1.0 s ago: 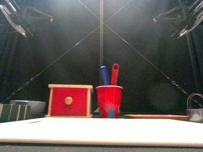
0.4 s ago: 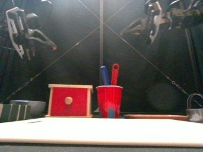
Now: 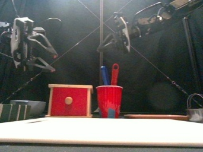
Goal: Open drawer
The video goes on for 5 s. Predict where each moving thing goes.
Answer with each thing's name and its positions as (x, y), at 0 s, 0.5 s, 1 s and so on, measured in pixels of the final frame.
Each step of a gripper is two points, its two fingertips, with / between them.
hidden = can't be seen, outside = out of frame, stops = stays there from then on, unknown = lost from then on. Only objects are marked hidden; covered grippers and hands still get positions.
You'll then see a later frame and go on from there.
red wooden drawer with round knob: (69, 102) (69, 102) (69, 102) (69, 102) (69, 102) (69, 102) (67, 102) (66, 101) stops
left gripper: (56, 56)/(53, 70) (68, 77)/(57, 92) (72, 86)/(60, 98) (73, 92)/(62, 101) (75, 98)/(65, 104) (73, 99)/(65, 105) (70, 99)/(62, 105) (68, 99)/(59, 105) (68, 98)/(57, 107) (67, 97)/(55, 108) (67, 97)/(54, 109)
right gripper: (98, 50)/(99, 51) (79, 73)/(80, 75) (75, 81)/(76, 82) (75, 83)/(76, 84) (75, 86)/(76, 87) stops

